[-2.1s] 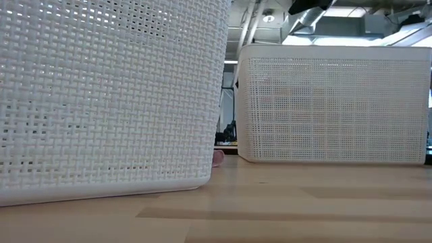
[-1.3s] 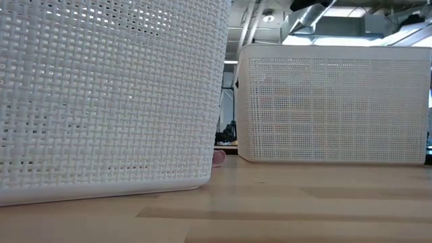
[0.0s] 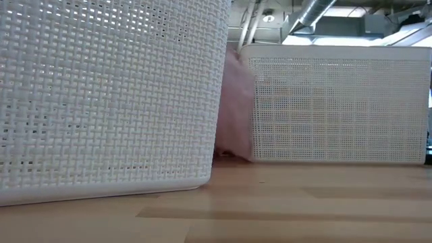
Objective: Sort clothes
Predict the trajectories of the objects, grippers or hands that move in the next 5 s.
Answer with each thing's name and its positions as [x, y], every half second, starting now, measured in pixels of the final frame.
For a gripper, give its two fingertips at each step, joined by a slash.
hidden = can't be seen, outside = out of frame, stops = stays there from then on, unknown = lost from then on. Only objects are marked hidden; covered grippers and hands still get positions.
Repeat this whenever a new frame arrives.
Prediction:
pink garment: [216, 105] [209, 92] [201, 79] [214, 64] [257, 48] [301, 32] [310, 60] hidden hidden hidden hidden
white woven plastic basket: [98, 86] [98, 86] [98, 86] [98, 86] [98, 86] [98, 86] [98, 86] [98, 86] [99, 86] [101, 84] [94, 75]
right gripper: outside outside outside outside outside outside [294, 33]/[301, 36] [302, 64]/[309, 66] [308, 85]/[315, 87] [311, 87]/[317, 88] [312, 88]/[319, 89]

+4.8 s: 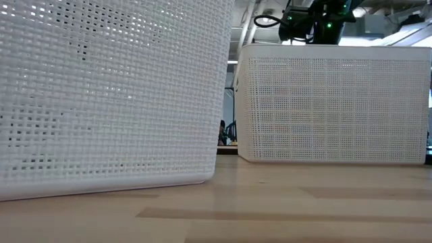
pink garment: hidden hidden hidden hidden hidden hidden hidden [324, 88] [325, 78] [324, 88] hidden
white woven plastic basket: [103, 84] [82, 63] [61, 41] [79, 21] [128, 17] [121, 27] [100, 39] [89, 59] [85, 91] [84, 98] [84, 98]
right gripper: [312, 88]/[319, 89] [312, 88]/[319, 89] [312, 88]/[319, 89] [297, 101]/[305, 103] [296, 103]/[306, 105] [307, 94]/[317, 96] [320, 84]/[330, 85] [329, 63]/[341, 65] [334, 32]/[343, 40] [325, 12]/[358, 20] [299, 63]/[322, 67]

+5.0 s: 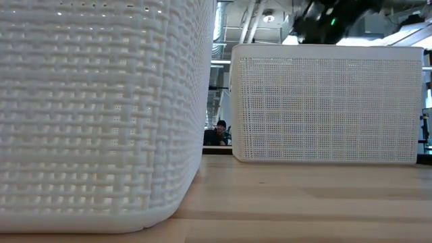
right gripper: [297, 68]/[319, 71] [286, 69]/[303, 73] outside outside [397, 28]/[404, 30] [367, 41]/[370, 45] [347, 63]/[348, 67] [323, 72]/[324, 77] [322, 73]/[322, 77] [325, 68]/[325, 72] [328, 61]/[329, 65]

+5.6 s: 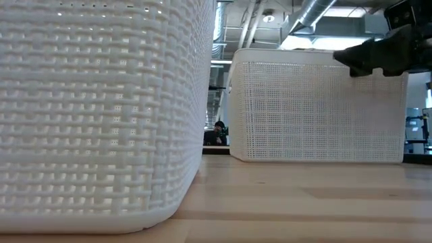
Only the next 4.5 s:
right gripper: [333, 53]/[333, 57] [348, 56]/[348, 60] [350, 51]/[351, 55] stops

